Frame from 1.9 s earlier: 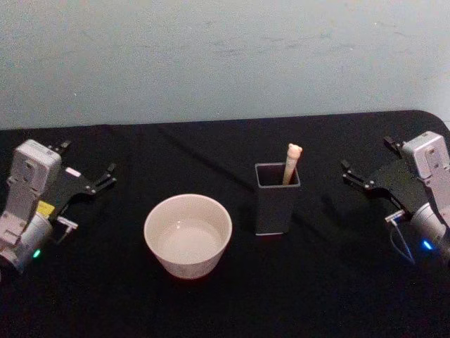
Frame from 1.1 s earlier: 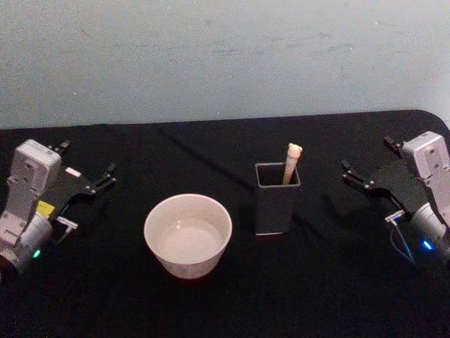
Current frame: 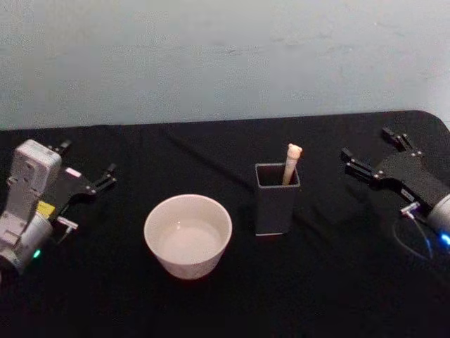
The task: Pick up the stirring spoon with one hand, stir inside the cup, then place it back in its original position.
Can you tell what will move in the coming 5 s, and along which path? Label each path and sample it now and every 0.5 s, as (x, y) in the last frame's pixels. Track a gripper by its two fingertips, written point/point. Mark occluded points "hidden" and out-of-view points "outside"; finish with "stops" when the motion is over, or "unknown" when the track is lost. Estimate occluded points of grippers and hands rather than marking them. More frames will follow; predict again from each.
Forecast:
robot's right gripper: (347, 152)/(386, 133) (331, 171)/(366, 147) (301, 180)/(333, 154) (285, 174)/(316, 149) (276, 169)/(307, 145) (278, 164)/(309, 142) (278, 164)/(309, 142) (280, 162)/(307, 143) (287, 156)/(300, 148) (291, 155)/(298, 150) (291, 155)/(298, 150)

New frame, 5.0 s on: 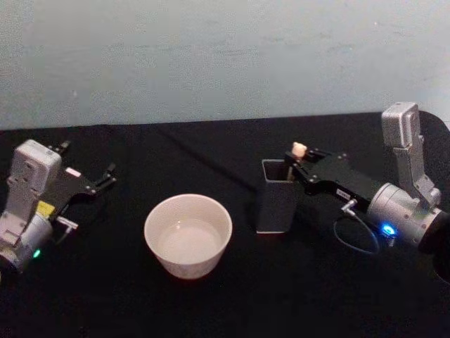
metal spoon with bear-shaped handle: (287, 187) (286, 182) (288, 159) (287, 137) (271, 125) (240, 146) (217, 174) (206, 200) (203, 215) (195, 227) (182, 231)
robot's right gripper: (291, 155)/(298, 150) (290, 149)/(297, 144) (293, 132)/(300, 127) (293, 103)/(301, 98) (278, 88)/(286, 83) (242, 111)/(249, 105) (214, 144)/(220, 137) (200, 173)/(205, 165) (196, 187)/(201, 178) (187, 207)/(192, 197) (171, 215)/(176, 205)

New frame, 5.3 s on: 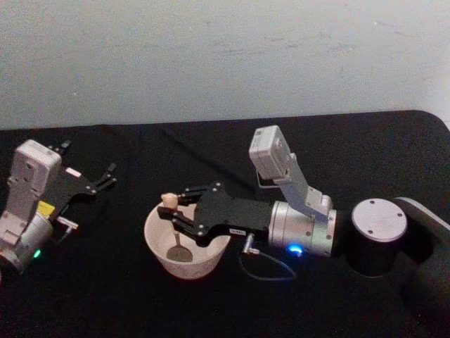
metal spoon with bear-shaped handle: (174, 230) (183, 209) (203, 202) (206, 217) (190, 229) (180, 218) (190, 202) (205, 207) (199, 221) (190, 223) (198, 217)
robot's right gripper: (163, 209)/(168, 199) (168, 185)/(173, 176) (196, 176)/(201, 168) (205, 195)/(209, 185) (183, 215)/(187, 204) (170, 198)/(174, 189) (183, 177)/(188, 169) (203, 183)/(208, 174) (195, 203)/(199, 193) (173, 197)/(178, 187) (181, 179)/(186, 171)

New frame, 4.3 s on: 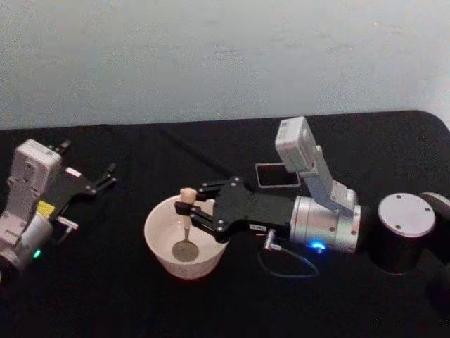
metal spoon with bear-shaped handle: (186, 225) (195, 219) (203, 213) (208, 208) (201, 207) (195, 193) (202, 178) (219, 163) (236, 145) (255, 130) (277, 124)
robot's right gripper: (181, 204)/(185, 194) (175, 185)/(180, 176) (191, 177)/(196, 169) (204, 190)/(208, 181) (196, 197)/(201, 188) (193, 167)/(199, 159) (201, 152)/(207, 144) (220, 135)/(226, 128) (240, 115)/(246, 109) (261, 99)/(268, 93) (287, 92)/(294, 86)

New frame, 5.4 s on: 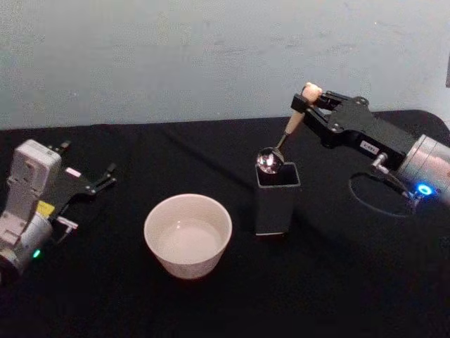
metal spoon with bear-shaped handle: (290, 130) (294, 140) (289, 161) (284, 180) (282, 189) stops
robot's right gripper: (299, 99)/(306, 93) (302, 110)/(309, 104) (295, 129)/(301, 123) (285, 151)/(291, 146) (282, 159)/(288, 154) (282, 162)/(288, 156) (281, 162)/(288, 156) (280, 162)/(288, 155) (273, 168)/(293, 149) (270, 171)/(298, 146) (290, 130)/(325, 107)

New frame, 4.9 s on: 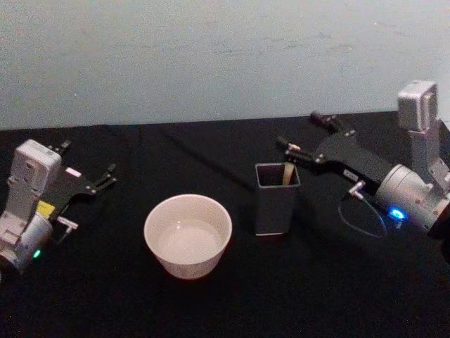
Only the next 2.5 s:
robot's right gripper: (280, 143)/(313, 119) (336, 116)/(381, 101) (346, 174)/(387, 162) (347, 180)/(387, 169) stops

